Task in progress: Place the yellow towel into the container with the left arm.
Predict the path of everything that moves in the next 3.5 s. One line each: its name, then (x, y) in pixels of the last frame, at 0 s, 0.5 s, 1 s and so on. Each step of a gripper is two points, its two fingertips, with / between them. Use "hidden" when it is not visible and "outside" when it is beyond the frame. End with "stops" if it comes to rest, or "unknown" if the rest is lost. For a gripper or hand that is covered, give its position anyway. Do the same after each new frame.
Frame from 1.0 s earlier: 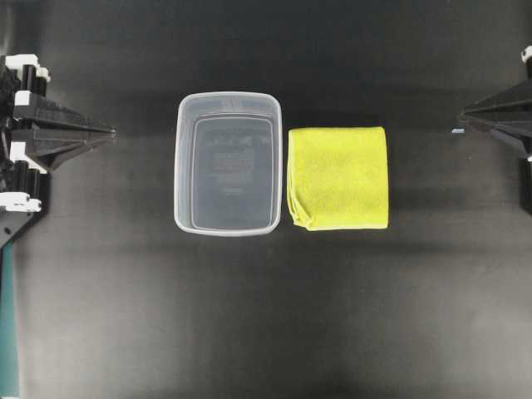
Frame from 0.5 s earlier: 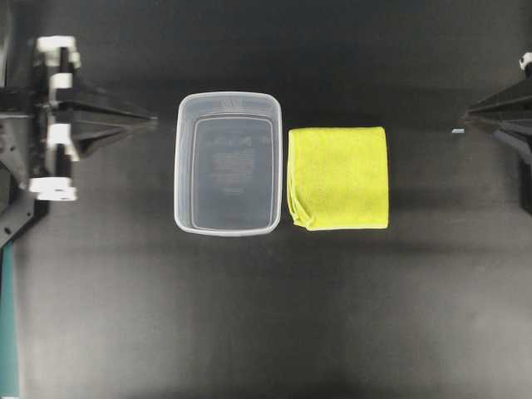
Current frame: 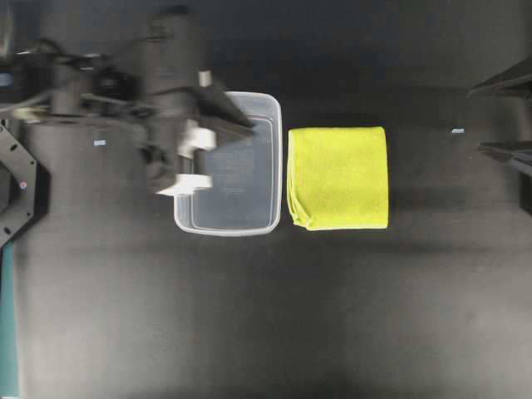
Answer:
yellow towel: (338, 178) (338, 178) (338, 178) (341, 179) (321, 175) (283, 170) (245, 165) (230, 162)
robot's left gripper: (262, 114)/(264, 136) (340, 118)/(344, 178) (346, 148)/(345, 199) (350, 177)/(350, 187) (351, 140)/(350, 150) (260, 136)/(260, 146) (243, 150)/(242, 159) (231, 146)/(230, 165)
robot's right gripper: (493, 149)/(482, 80) (522, 142)/(509, 71) stops

